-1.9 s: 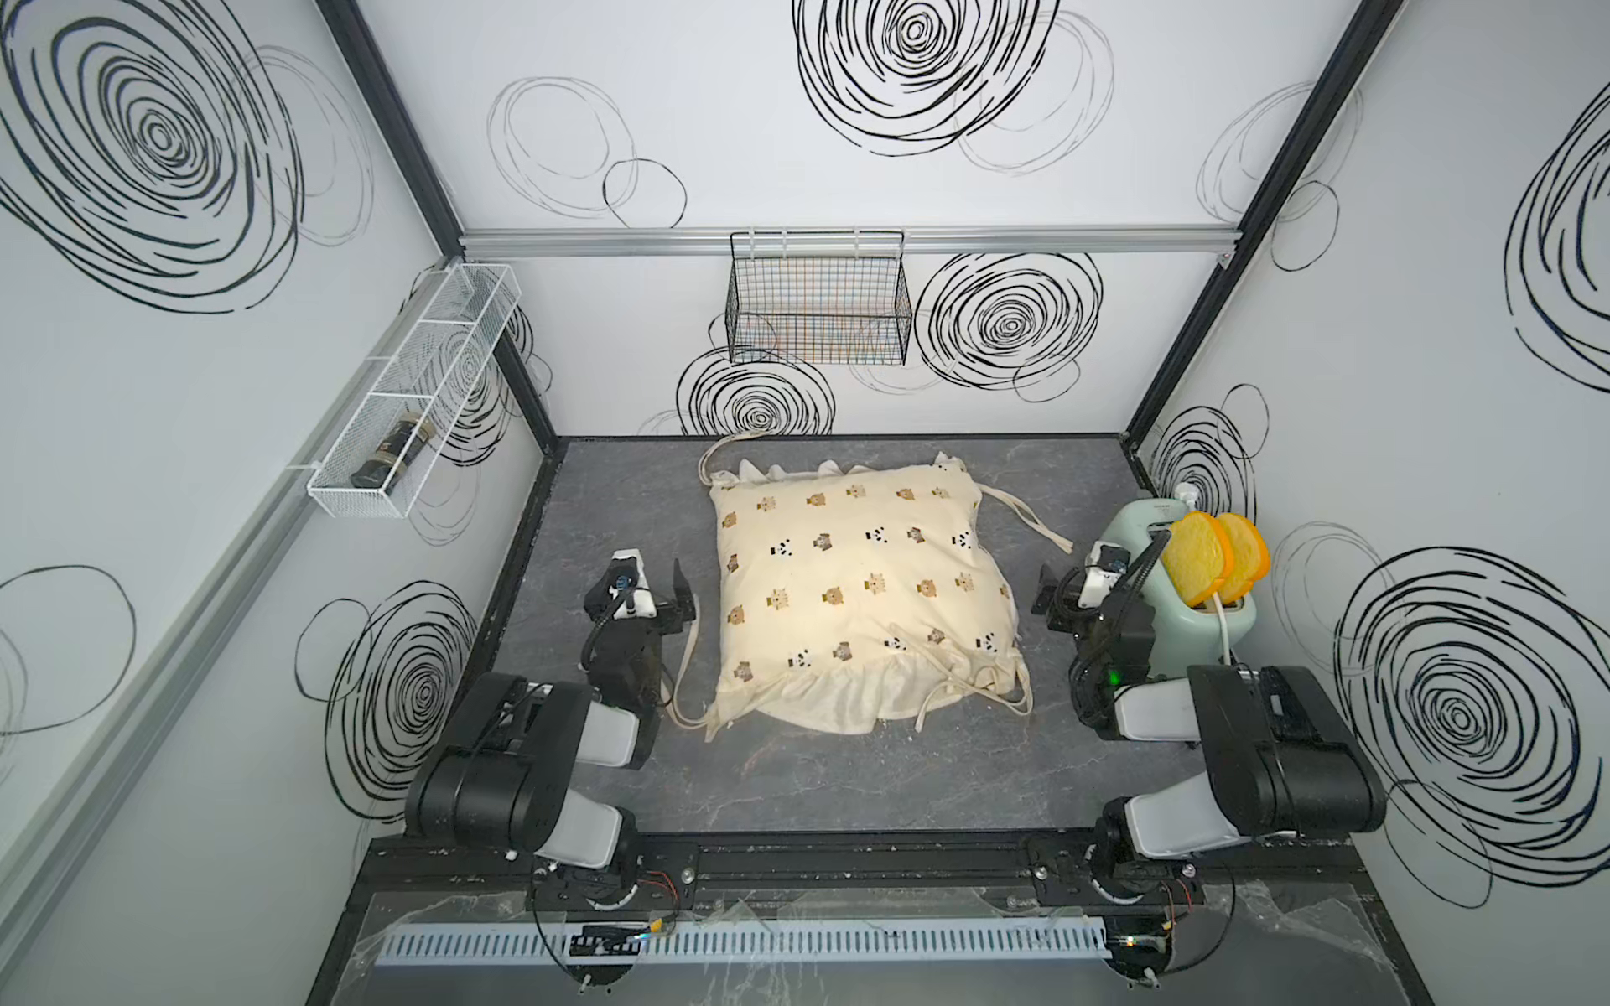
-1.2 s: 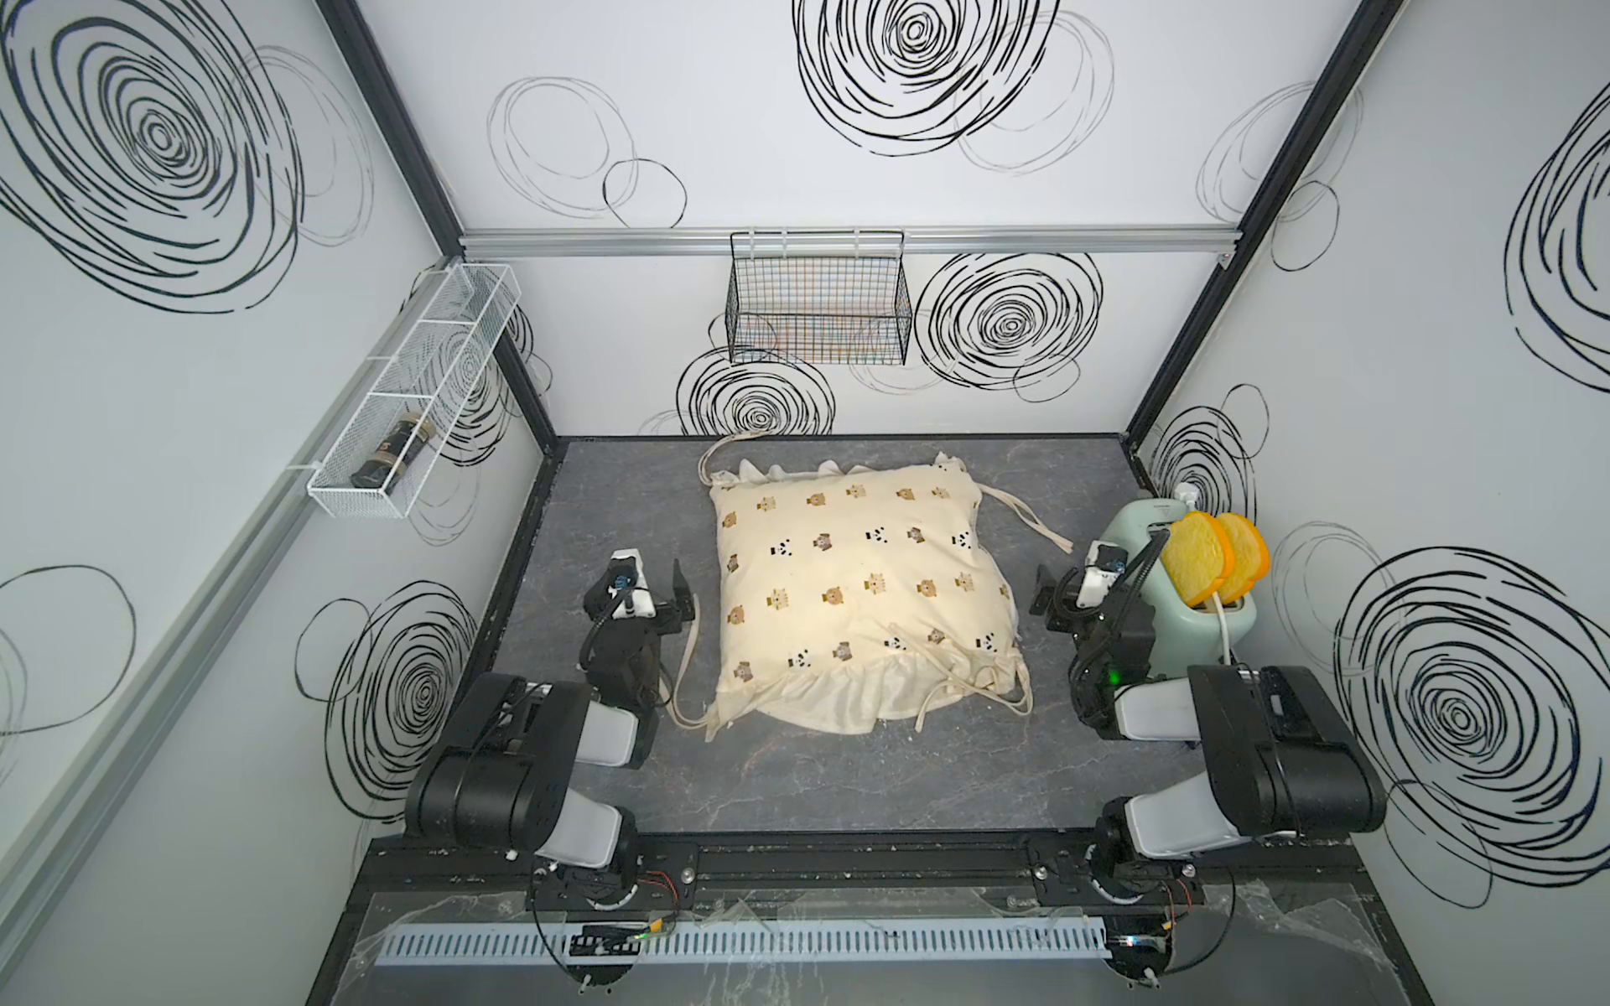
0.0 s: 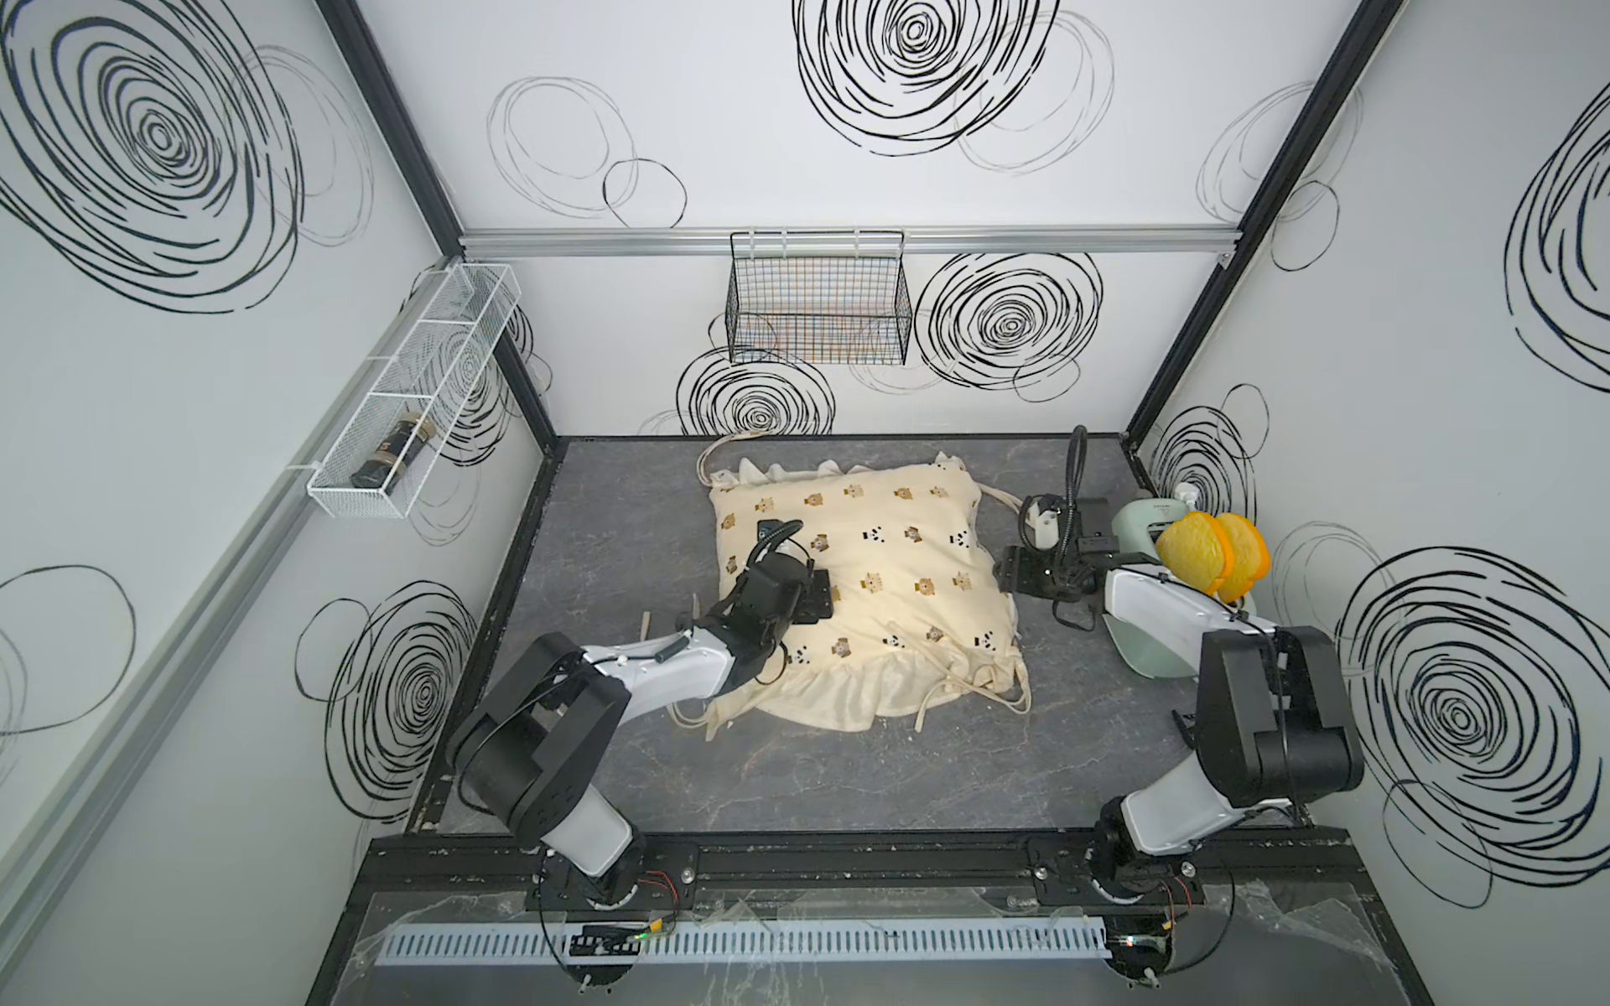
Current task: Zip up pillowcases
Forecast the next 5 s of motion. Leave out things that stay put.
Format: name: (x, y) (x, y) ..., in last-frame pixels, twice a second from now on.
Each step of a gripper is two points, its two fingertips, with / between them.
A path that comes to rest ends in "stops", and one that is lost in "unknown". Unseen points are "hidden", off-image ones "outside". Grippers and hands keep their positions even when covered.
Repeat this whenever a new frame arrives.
cream animal-print pillow: (858, 594) (818, 592) (791, 589) stops
left gripper: (810, 563)/(830, 604) (748, 518)/(769, 552) (785, 630)/(821, 631) (825, 699)/(863, 709) (829, 704)/(864, 712) (806, 704)/(831, 709) (798, 712)/(827, 719) (802, 709)/(833, 714) (818, 737)/(838, 737) stops
right gripper: (996, 578)/(1001, 553) (907, 636)/(916, 609) (911, 614)/(930, 591) (915, 622)/(935, 599) (922, 644)/(940, 621) (909, 687)/(927, 666) (890, 707)/(905, 687) (885, 709)/(901, 689) (890, 722)/(906, 704) (873, 739)/(878, 732) (863, 739)/(865, 734)

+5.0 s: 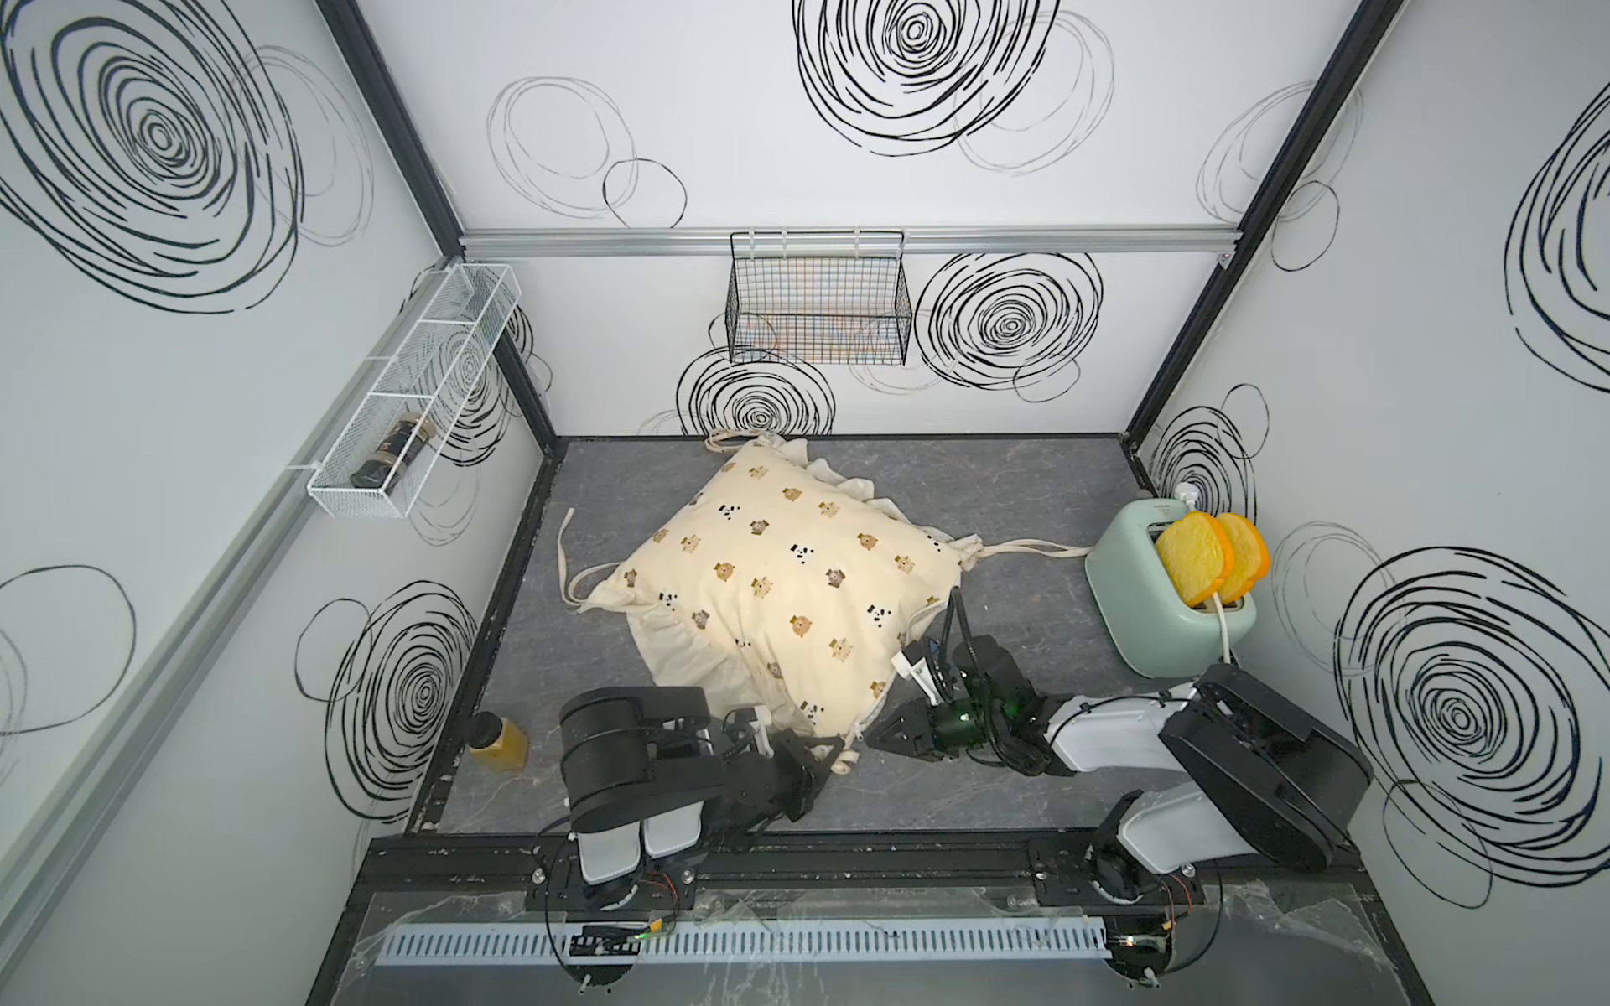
left gripper: (828, 744)/(843, 742) (830, 744)/(845, 739) (833, 744)/(848, 739) (833, 747)/(848, 742) (833, 748)/(848, 743) (833, 749)/(848, 744) (833, 750)/(848, 745) (833, 752)/(848, 747) (828, 745)/(848, 741) (820, 734)/(848, 732) (786, 698)/(829, 689)
right gripper: (863, 739)/(865, 734) (858, 739)/(860, 734) (855, 739)/(858, 734) (858, 739)/(860, 734) (874, 724)/(877, 719) (902, 699)/(905, 692) (935, 657)/(937, 652) (963, 615)/(965, 610) (974, 584)/(977, 579) (974, 563)/(979, 558) (948, 576)/(972, 556)

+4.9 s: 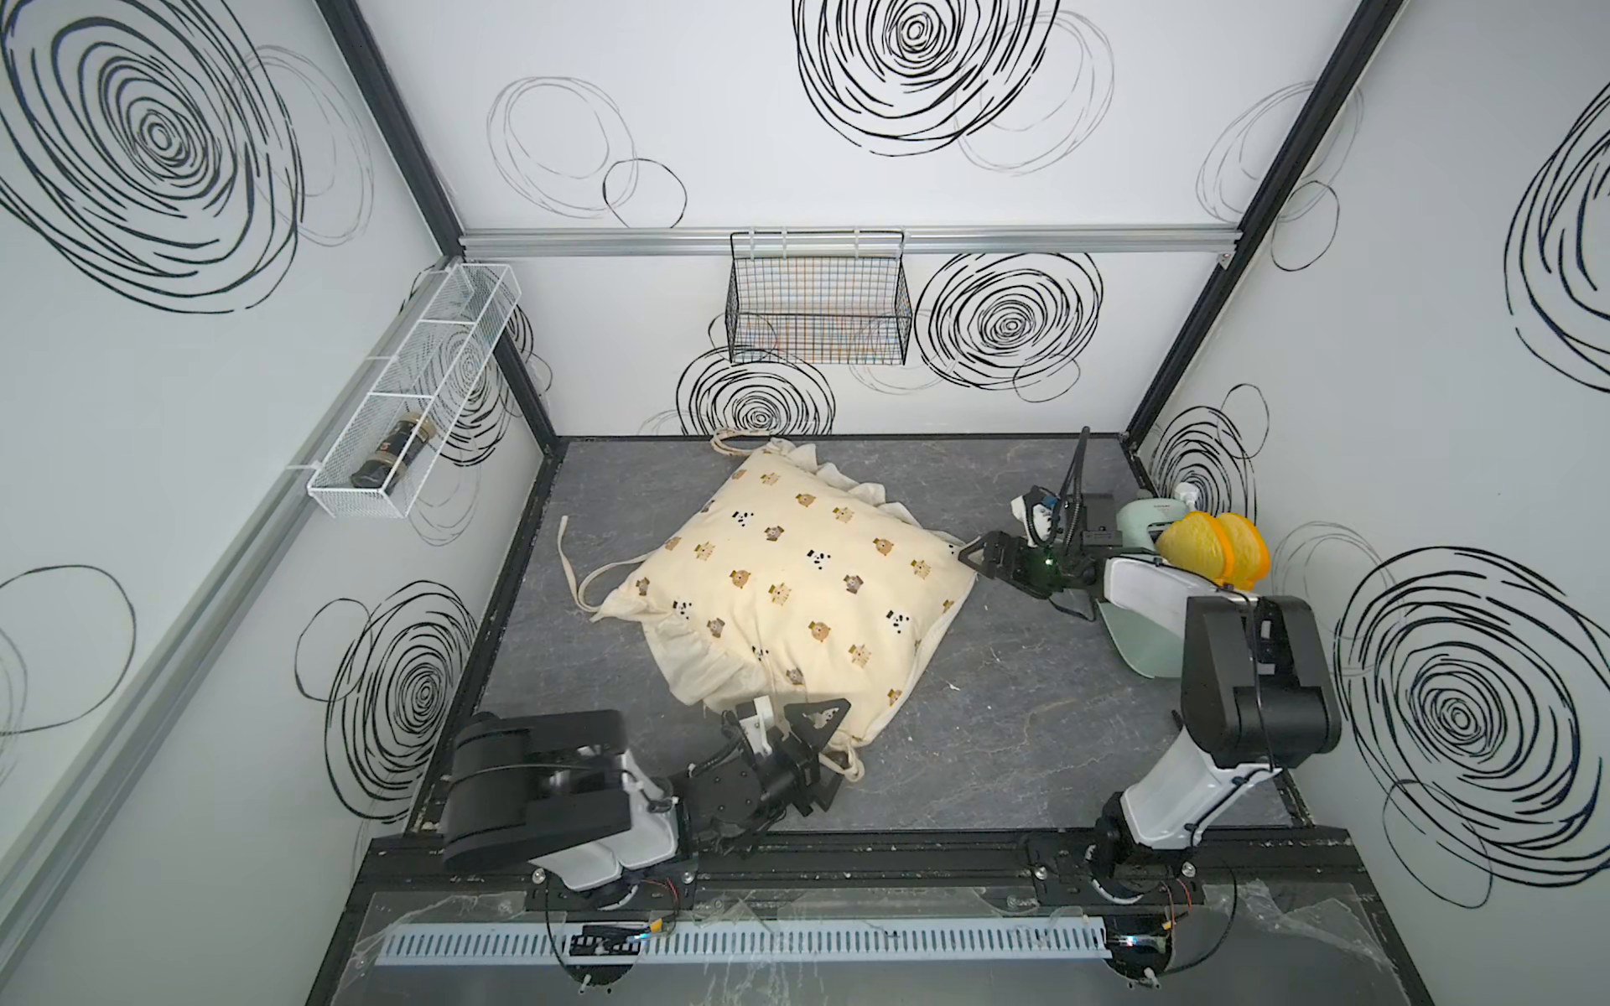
cream animal-print pillow: (792, 594) (792, 594) (792, 596) (833, 589) (857, 583) stops
left gripper: (810, 707)/(850, 702) (705, 666)/(756, 647) (689, 644)/(729, 634) (662, 606)/(693, 599) (634, 576)/(659, 570) (602, 564)/(631, 554) (577, 565)/(632, 558) (594, 563)/(657, 558) (607, 561)/(669, 557) stops
right gripper: (956, 558)/(979, 538) (917, 641)/(945, 618) (873, 677)/(898, 654) (924, 622)/(934, 595) (970, 585)/(971, 555) (1001, 582)/(1009, 553) (1022, 573)/(1049, 552) (1043, 563)/(1092, 558) stops

